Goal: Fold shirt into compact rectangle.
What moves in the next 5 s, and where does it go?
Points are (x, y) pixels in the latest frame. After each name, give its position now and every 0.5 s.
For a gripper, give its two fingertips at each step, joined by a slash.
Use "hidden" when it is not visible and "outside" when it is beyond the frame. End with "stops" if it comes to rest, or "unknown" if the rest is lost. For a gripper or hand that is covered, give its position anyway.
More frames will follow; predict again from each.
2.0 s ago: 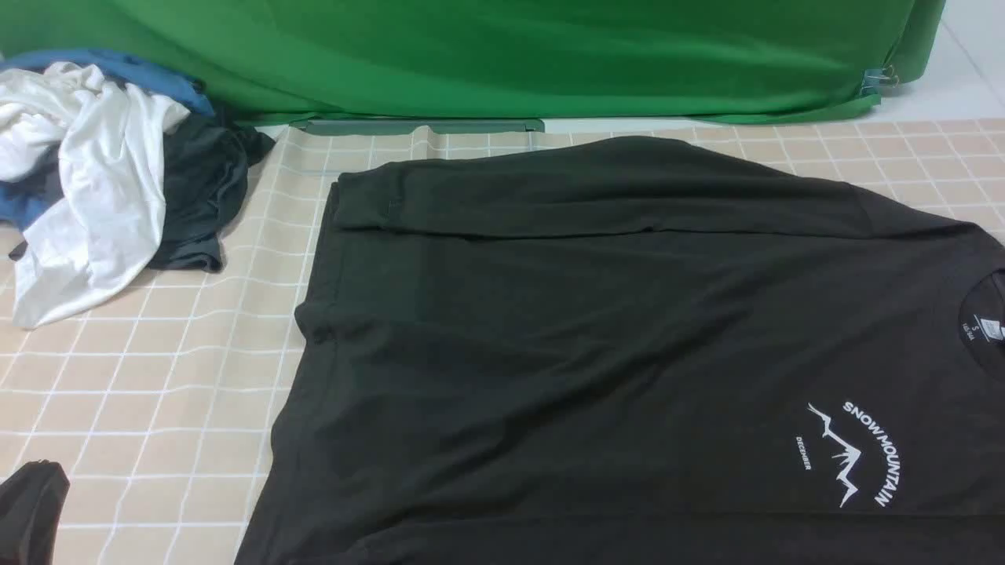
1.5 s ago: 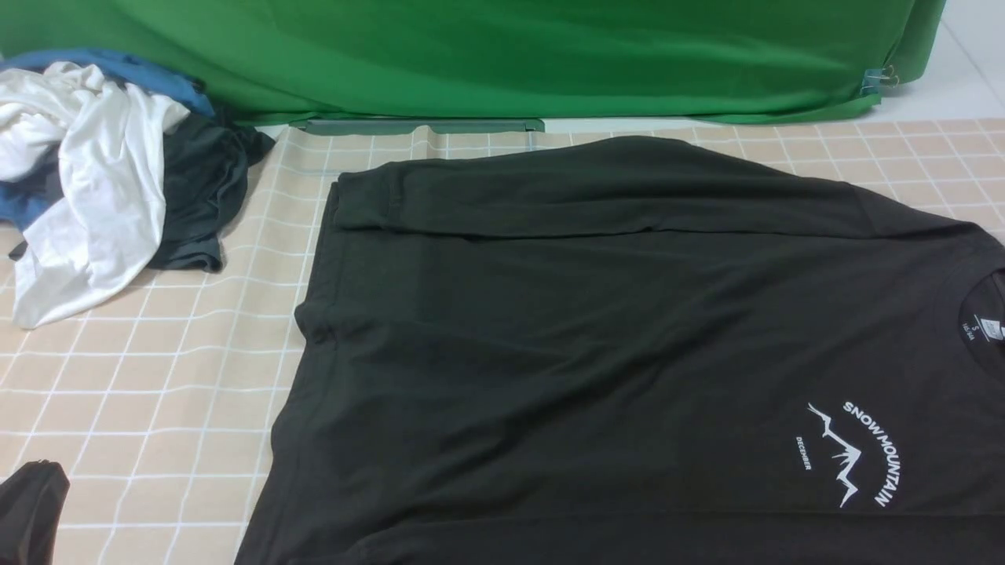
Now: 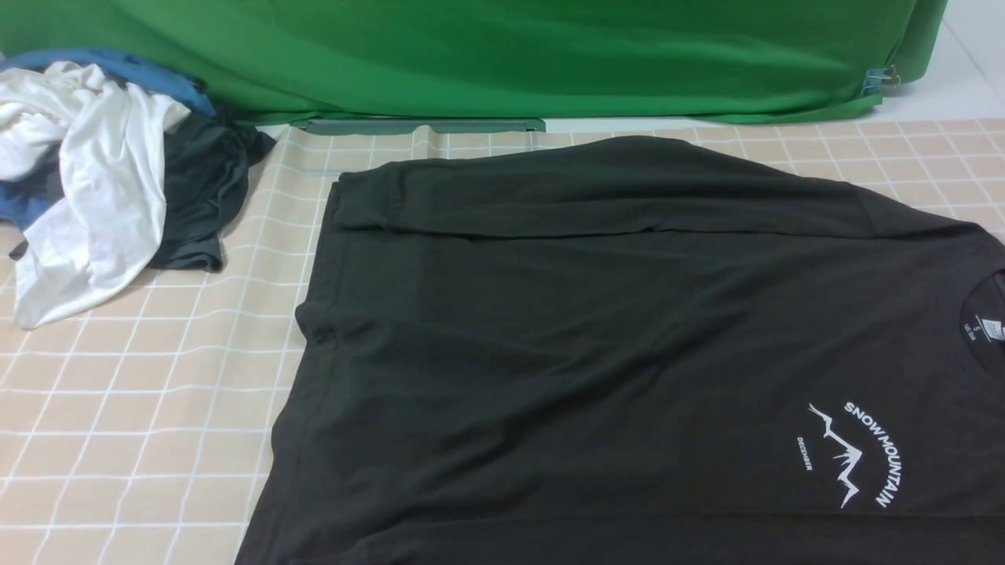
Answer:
robot's left gripper: outside (229, 487)/(231, 487) outside outside outside (306, 380)/(311, 382) (295, 309)/(299, 310) (307, 290)/(317, 293) (325, 350)/(333, 352) outside outside
robot's right gripper: outside outside (865, 412)/(870, 409) (856, 397)/(861, 394) (855, 395)/(861, 392) (855, 396)/(862, 391) (853, 396)/(863, 390) (853, 396)/(865, 388) (991, 433)/(998, 431) (929, 494)/(972, 495) (845, 525)/(912, 537)

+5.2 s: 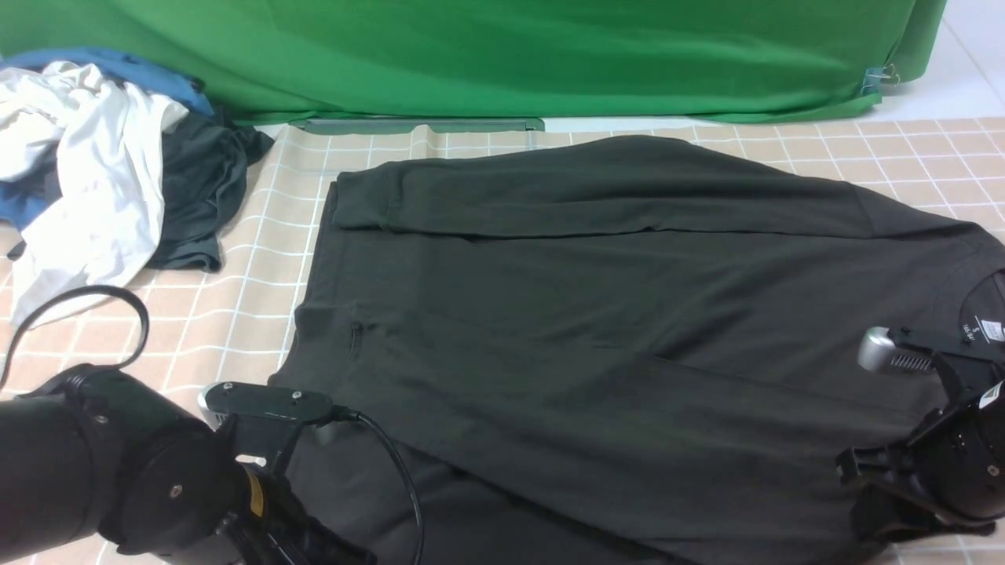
robot's left gripper: outside outside outside (304, 226)/(306, 225) (343, 217)/(374, 217) (353, 230)/(388, 232) (374, 219)/(379, 219) (347, 185)/(357, 187) (336, 213)/(376, 217) (336, 234)/(375, 238) (358, 232)/(363, 233)
robot's right gripper: (857, 528)/(893, 534) (897, 553)/(905, 553) outside (966, 559)/(979, 557) (978, 524)/(987, 522) (974, 516)/(986, 513) (972, 514)/(987, 510) stops

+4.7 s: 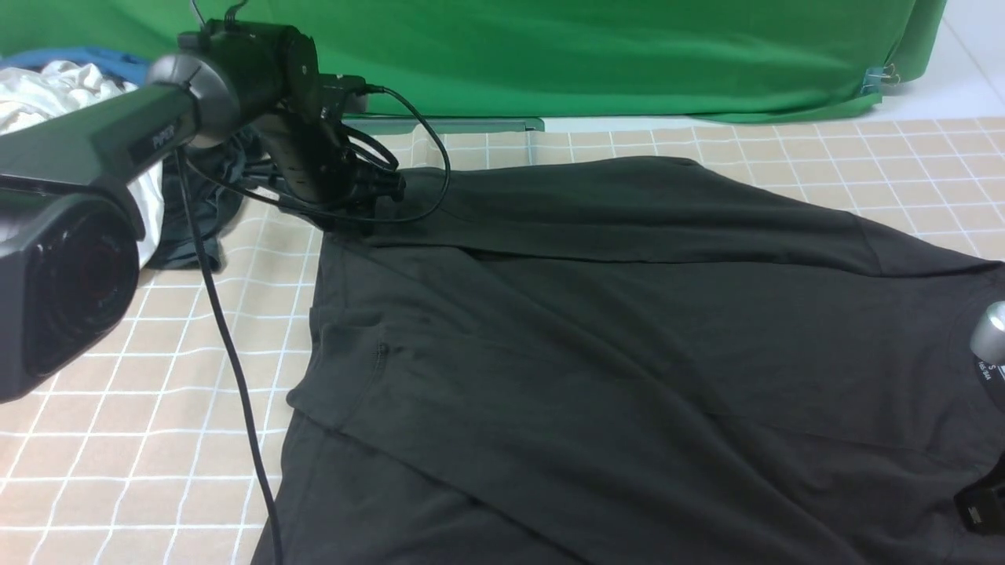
robot's left gripper: (342, 232)/(375, 236) (354, 225)/(359, 226) (351, 186)/(357, 186) (331, 250)/(337, 251) (325, 416)/(331, 417) (316, 434)/(332, 436) (350, 294)/(389, 298) (389, 317)/(390, 318) (389, 317)/(391, 317) (386, 318)/(388, 318) (299, 422)/(301, 422)
robot's right gripper: (968, 514)/(991, 509) (967, 509)/(990, 504) (963, 491)/(989, 486) (958, 462)/(985, 456) (956, 455)/(984, 449) (956, 421)/(986, 417) (935, 253)/(973, 261) (819, 252)/(869, 271) (834, 232)/(841, 234) (855, 186)/(877, 192) (963, 140)/(975, 140)

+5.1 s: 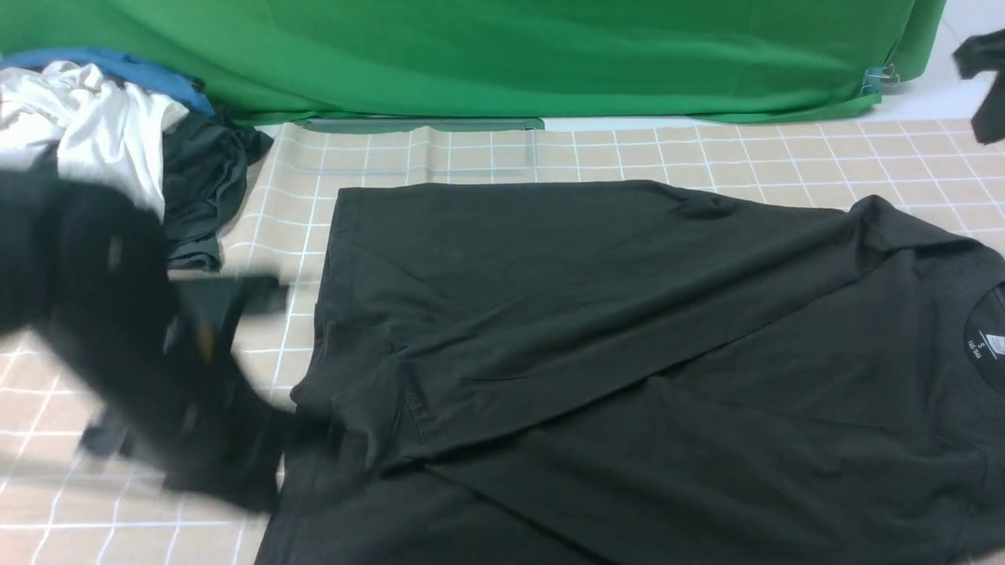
robot's left gripper: (271, 503)/(274, 503) outside outside outside outside outside outside outside outside outside outside
robot's right gripper: (982, 133)/(987, 133) (1003, 244)/outside outside outside (929, 528)/(993, 528) (926, 512)/(990, 513) (925, 507)/(989, 507) (927, 503)/(991, 503) (929, 503)/(993, 505) (928, 500)/(993, 503) (926, 485)/(990, 488)

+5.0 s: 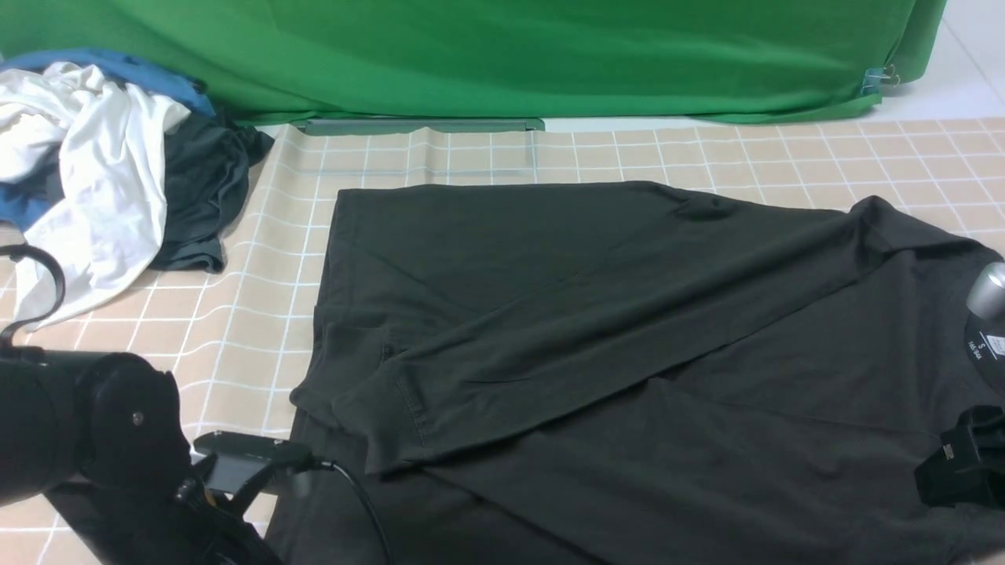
black long-sleeve shirt: (639, 383) (639, 383) (625, 389) (618, 393) (617, 394) (619, 387) (626, 351) (615, 304) (612, 287) stops
robot's left gripper: outside outside outside outside outside (177, 559)/(182, 560) (215, 337)/(220, 338) (292, 172)/(296, 172) (312, 169)/(315, 168) (317, 171)/(321, 171) (320, 173)/(323, 172)
robot's right gripper: (926, 485)/(990, 488) (925, 483)/(990, 485) (931, 495)/(996, 497) outside outside outside/(883, 563) (920, 394)/(929, 393) (870, 237)/(877, 237) (785, 184)/(838, 175) (661, 219)/(695, 183) (666, 239)/(679, 224)

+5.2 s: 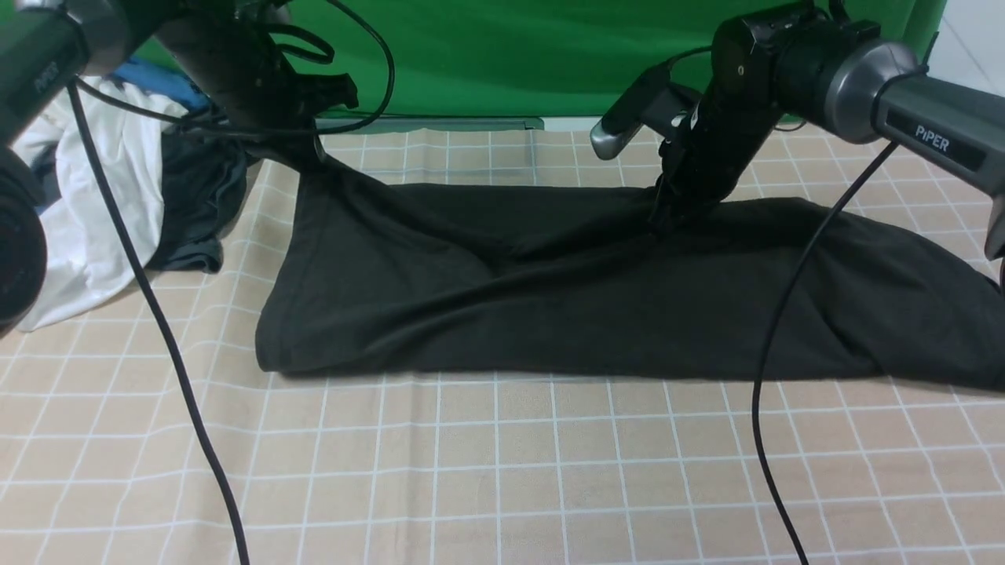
black long-sleeve shirt: (612, 286) (606, 256) (618, 264) (625, 269) (625, 269) (626, 270) (628, 270) (630, 270) (630, 270) (634, 272) (645, 276)
robot's left gripper: (324, 171)/(328, 171) (301, 152)/(305, 151) (306, 146)/(327, 143) (359, 106)/(361, 106) (384, 298)/(386, 299) (376, 340)/(378, 341) (376, 340)/(378, 341) (377, 334)/(379, 334) (387, 319)/(389, 320) (391, 342)/(393, 342) (388, 343)/(390, 343)
robot's right gripper: (672, 219)/(676, 215) (686, 169)/(689, 165) (664, 160)/(691, 136) (868, 98)/(872, 96) (957, 255)/outside (937, 298)/(987, 299) (993, 252)/(1003, 250) (988, 233)/outside outside (1000, 340)/outside outside

